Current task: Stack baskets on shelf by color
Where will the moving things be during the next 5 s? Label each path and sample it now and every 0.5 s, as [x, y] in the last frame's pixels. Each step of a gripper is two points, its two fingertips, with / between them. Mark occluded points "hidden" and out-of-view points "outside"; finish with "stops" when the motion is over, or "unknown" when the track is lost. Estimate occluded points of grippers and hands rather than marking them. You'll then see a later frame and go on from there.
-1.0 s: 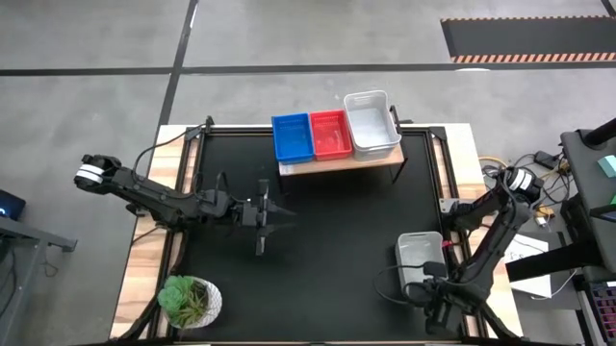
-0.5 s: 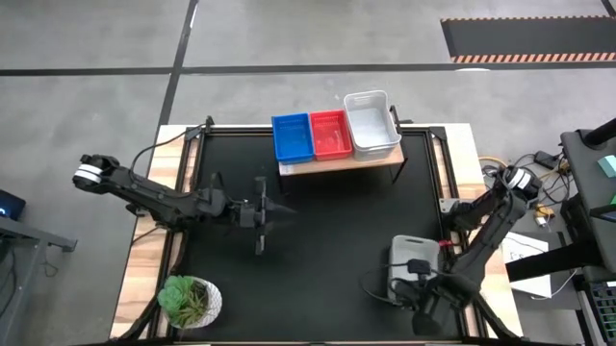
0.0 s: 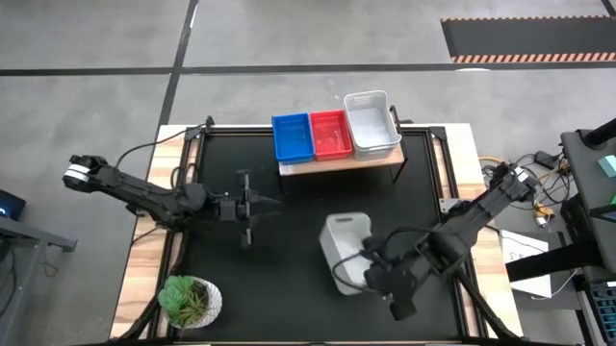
white plastic basket: [348, 253] [340, 152] [356, 124] [369, 112] [371, 111] [371, 114] [371, 117] stops
left gripper: [281, 202]/[281, 212] [280, 202]/[280, 213] [281, 201]/[281, 212] [281, 201]/[281, 211] [281, 201]/[281, 210] [281, 201]/[281, 210] [281, 201]/[281, 210] [281, 201]/[281, 210] [281, 201]/[281, 210] [268, 198]/[268, 208] [255, 202]/[255, 212]
right gripper: [366, 278]/[368, 281] [354, 175]/[357, 177] [367, 148]/[370, 151] [376, 136]/[378, 138] [375, 135]/[377, 137] [373, 138]/[375, 141] [372, 140]/[374, 143] [371, 142]/[373, 146] [371, 140]/[374, 149] [366, 152]/[368, 165] [360, 186]/[359, 198]

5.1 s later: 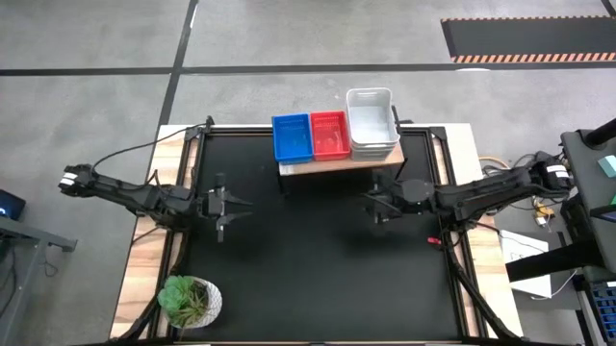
right gripper: [359, 194]/[357, 206] [374, 189]/[371, 200] [400, 183]/[397, 192] stops

